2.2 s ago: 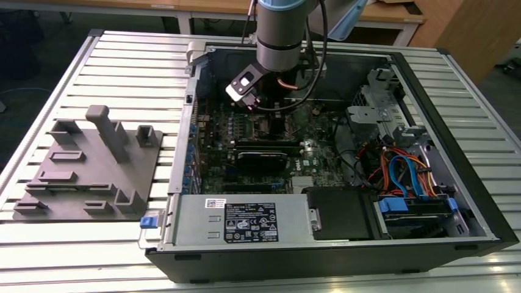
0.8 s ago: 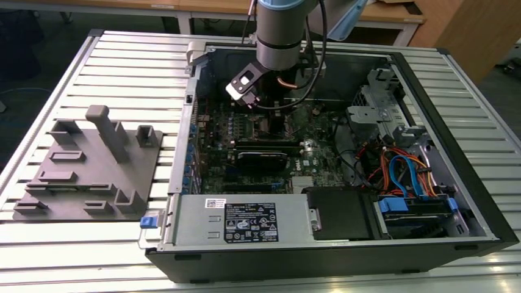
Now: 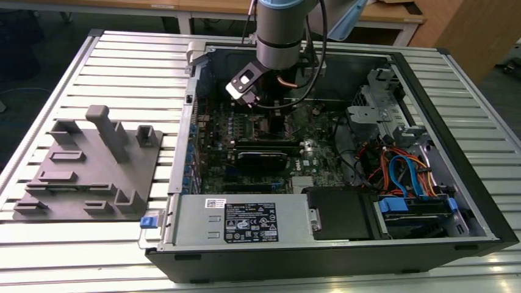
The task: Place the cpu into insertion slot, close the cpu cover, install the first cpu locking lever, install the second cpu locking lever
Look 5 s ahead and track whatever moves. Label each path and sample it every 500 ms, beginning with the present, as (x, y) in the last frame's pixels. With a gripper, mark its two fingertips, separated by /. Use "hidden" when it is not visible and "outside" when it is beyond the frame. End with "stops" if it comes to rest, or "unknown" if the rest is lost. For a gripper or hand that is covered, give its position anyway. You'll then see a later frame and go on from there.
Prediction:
gripper: (272, 140)/(270, 121) (272, 140)/(270, 122) (272, 139)/(270, 121) (272, 137)/(270, 119) (273, 136)/(270, 118) (272, 134)/(271, 122) (272, 130)/(271, 126) stops

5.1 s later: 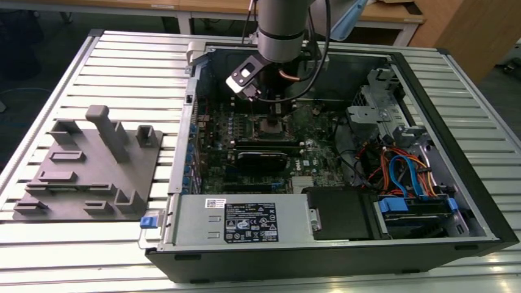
gripper: (272, 127)/(272, 127) (272, 124)/(272, 124) (273, 121)/(273, 121) (272, 121)/(272, 121) (271, 121)/(271, 121) (271, 121)/(271, 121) (272, 120)/(272, 120) (272, 119)/(272, 118) (272, 117)/(272, 117) (272, 115)/(272, 115) (273, 112)/(273, 112)

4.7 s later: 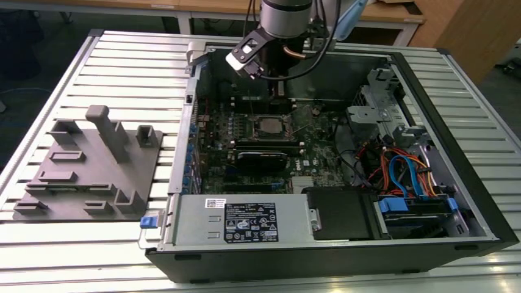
gripper: (272, 114)/(272, 114) (273, 111)/(273, 111) (273, 107)/(273, 107) (274, 105)/(274, 105) (274, 105)/(274, 105) (274, 105)/(274, 105) (274, 106)/(274, 105) (274, 106)/(274, 106) (274, 106)/(274, 106) (277, 106)/(277, 106) (283, 106)/(283, 106)

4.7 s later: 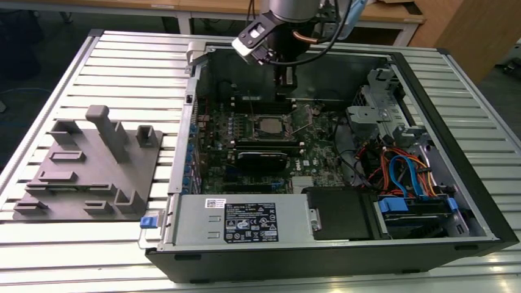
gripper: (280, 106)/(280, 106) (285, 106)/(285, 106) (287, 106)/(287, 106) (287, 106)/(287, 106) (287, 106)/(287, 106) (288, 106)/(288, 106) (289, 106)/(289, 106) (290, 106)/(289, 106) (290, 106)/(290, 106) (291, 106)/(291, 106) (297, 106)/(297, 106)

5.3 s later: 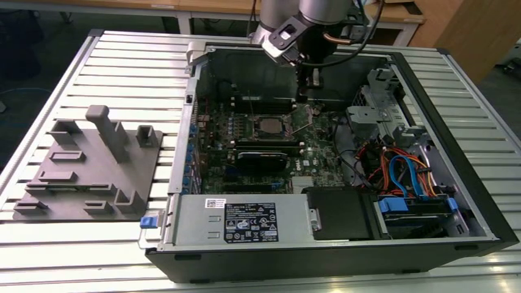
gripper: (300, 107)/(300, 106) (303, 109)/(303, 109) (311, 110)/(311, 110) (315, 111)/(315, 111) (317, 113)/(317, 113) (318, 115)/(318, 115) (317, 118)/(317, 118) (316, 118)/(316, 118) stops

